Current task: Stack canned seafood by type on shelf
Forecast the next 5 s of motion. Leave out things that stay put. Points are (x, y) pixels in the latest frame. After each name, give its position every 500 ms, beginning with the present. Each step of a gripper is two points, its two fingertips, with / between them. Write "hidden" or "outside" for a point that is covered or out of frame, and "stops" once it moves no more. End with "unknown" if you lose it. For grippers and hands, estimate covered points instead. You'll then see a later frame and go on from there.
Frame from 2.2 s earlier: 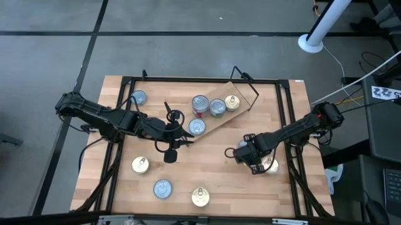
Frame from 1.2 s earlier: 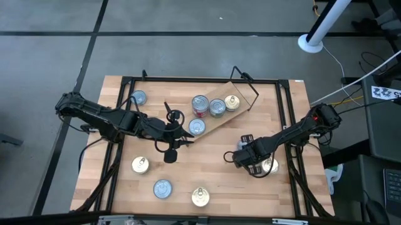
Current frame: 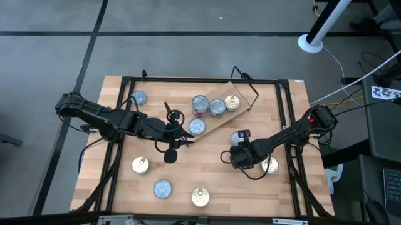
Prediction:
silver-lidded seafood can: (239, 139) (234, 141) (226, 144) (222, 146) (221, 146) (217, 146) (211, 140) (206, 129) (199, 126) (197, 125) (197, 123)
robot's right gripper: (240, 148)/(240, 147) (236, 148)/(236, 148) (227, 152)/(227, 152) (224, 153)/(224, 153) (224, 152)/(224, 152) (220, 152)/(220, 152) (215, 147)/(215, 147) (210, 136)/(210, 136) (204, 132)/(204, 132) (202, 131)/(202, 131) (202, 128)/(202, 128)

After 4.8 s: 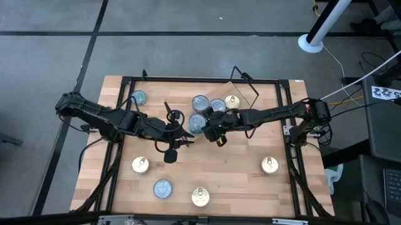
robot's left gripper: (194, 138)/(194, 142) (194, 138)/(194, 142) (194, 138)/(194, 142) (194, 138)/(194, 142) (194, 138)/(194, 142) (194, 139)/(193, 143) (183, 149)/(183, 153) (156, 162)/(157, 165) (147, 164)/(150, 166) stops
robot's right gripper: (202, 128)/(202, 128) (202, 129)/(202, 129) (202, 130)/(202, 130) (203, 131)/(201, 129) (203, 124)/(200, 118) (203, 123)/(201, 118) (205, 130)/(202, 124) (206, 142)/(203, 136) stops

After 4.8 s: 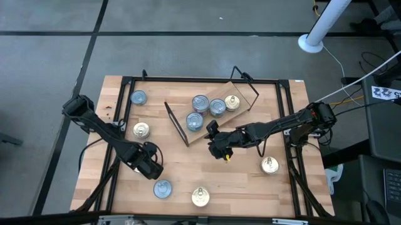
gold-lidded can with blue label: (140, 165) (140, 165) (140, 164) (140, 161) (138, 158) (141, 156) (149, 155) (152, 150) (157, 146) (161, 146) (163, 149)
robot's left gripper: (148, 165)/(151, 166) (148, 165)/(151, 167) (147, 166)/(148, 167) (147, 167)/(147, 167) (152, 169)/(152, 169) (159, 168)/(159, 168) (164, 167)/(164, 167) (164, 165)/(164, 165) (162, 155)/(162, 155) (163, 162)/(165, 167) (164, 167)/(167, 176)
robot's right gripper: (208, 143)/(205, 137) (208, 144)/(205, 139) (208, 146)/(205, 140) (208, 146)/(205, 140) (209, 155)/(205, 149) stops

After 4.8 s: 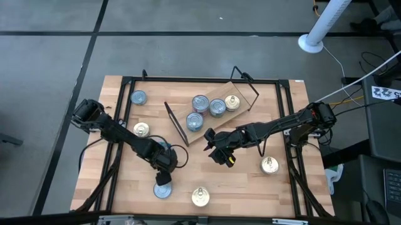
gold-lidded can with blue label: (163, 149) hidden hidden hidden hidden hidden (164, 149) (170, 152) (188, 160) (199, 156) (205, 144)
robot's left gripper: (164, 166)/(166, 175) (165, 165)/(167, 174) (157, 145)/(159, 155) (159, 141)/(159, 151) (158, 140)/(158, 150) (167, 141)/(167, 151) (167, 145)/(167, 154) (167, 149)/(168, 156) (181, 158)/(182, 165) (206, 150)/(206, 157) (214, 128)/(214, 135)
robot's right gripper: (208, 156)/(204, 150) (209, 156)/(204, 150) (209, 156)/(204, 150) (209, 156)/(204, 150) (209, 156)/(204, 150) (209, 156)/(204, 150) (210, 156)/(205, 150) (213, 151)/(209, 146) (226, 145)/(223, 139) (234, 127)/(233, 120) (232, 111)/(233, 105)

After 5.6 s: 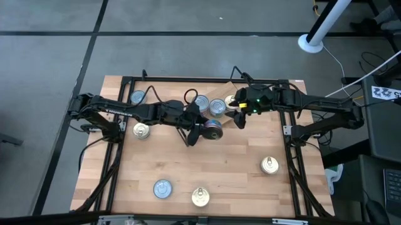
gold-lidded can with blue label: (212, 129) (213, 130) (214, 131) (214, 130) (214, 129) (215, 128) (216, 127) (223, 124) (230, 120) (236, 114) (240, 109)
robot's right gripper: (225, 114)/(229, 105) (225, 126)/(225, 115) (224, 126)/(224, 115) (225, 130)/(224, 119) (220, 135)/(217, 124) (218, 131)/(217, 125) (220, 130)/(219, 124) (225, 130)/(224, 124) (240, 126)/(242, 121) (253, 122)/(257, 119) (245, 107)/(246, 109)

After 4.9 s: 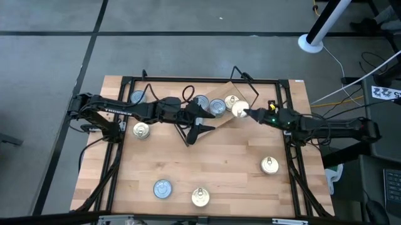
gold-lidded can with blue label: (241, 109) (240, 106) (239, 103) (237, 101) (235, 101) stops
robot's right gripper: (244, 110)/(245, 111) (247, 103)/(248, 105) (243, 101)/(244, 104) (240, 101)/(241, 104) (237, 100)/(237, 103) (235, 99)/(236, 102) (235, 99)/(237, 103) (234, 99)/(236, 104) (234, 99)/(234, 106) (236, 95)/(235, 103) (233, 99)/(233, 106)

